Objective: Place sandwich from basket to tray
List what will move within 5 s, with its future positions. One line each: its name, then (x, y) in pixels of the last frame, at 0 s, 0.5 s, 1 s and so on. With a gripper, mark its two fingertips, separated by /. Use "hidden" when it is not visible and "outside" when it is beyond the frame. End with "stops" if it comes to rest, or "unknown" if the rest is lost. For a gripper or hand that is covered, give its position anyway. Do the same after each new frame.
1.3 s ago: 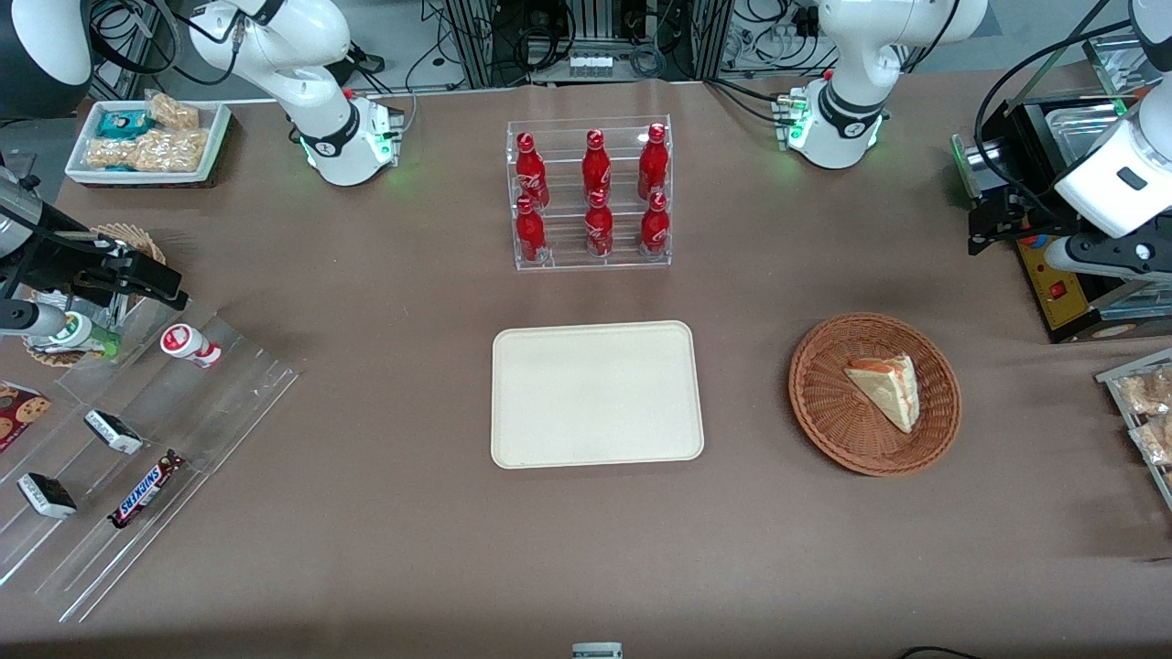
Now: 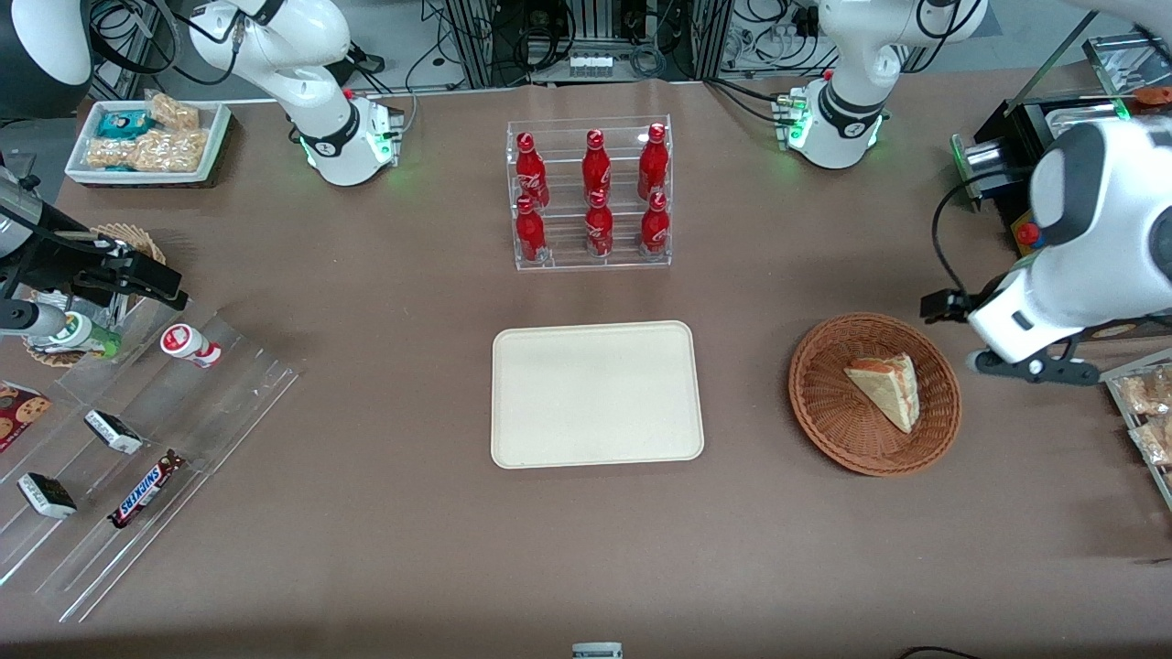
triangular sandwich: (888, 388) (888, 388) (887, 389) (886, 390) (880, 393) (747, 400) (638, 401) (601, 398) stops
gripper: (930, 317)/(996, 325) (893, 361)/(949, 353) (884, 389)/(921, 357) (888, 389)/(909, 362) (882, 389)/(892, 378) (754, 380)/(762, 377) (631, 376)/(639, 374) (599, 381)/(606, 380) (587, 390)/(618, 386) (603, 376)/(663, 365) (765, 375)/(829, 360)

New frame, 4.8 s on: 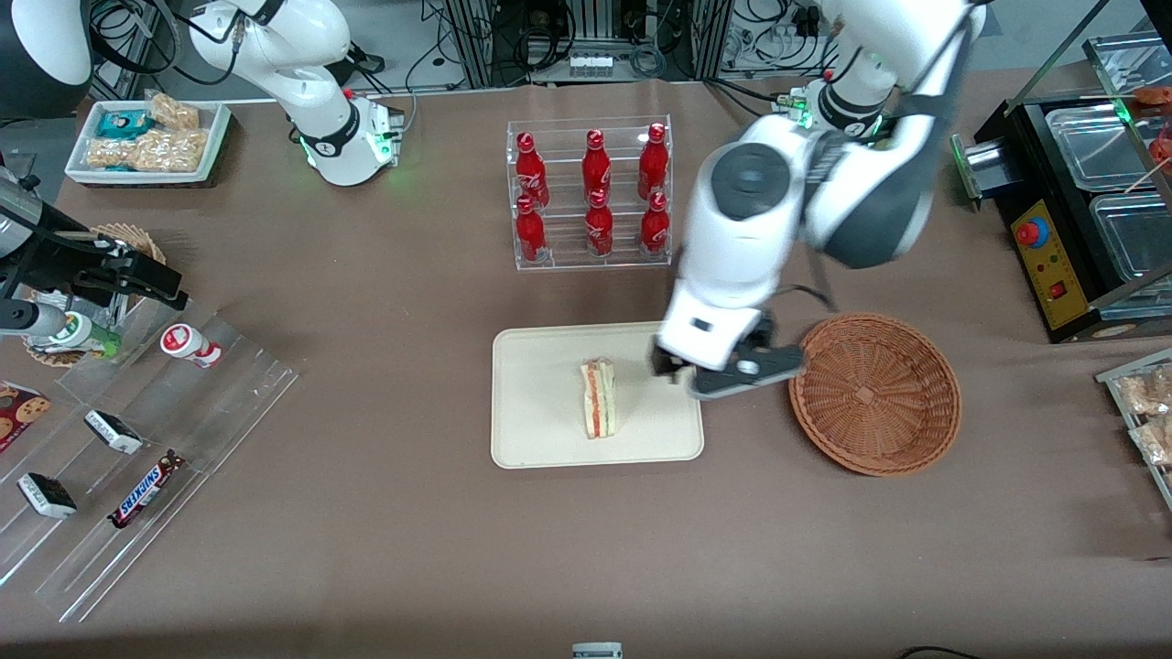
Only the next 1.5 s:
gripper: (675, 379)/(737, 362) (850, 344)/(919, 333) (949, 279)/(1026, 277) (987, 247)/(1067, 252)

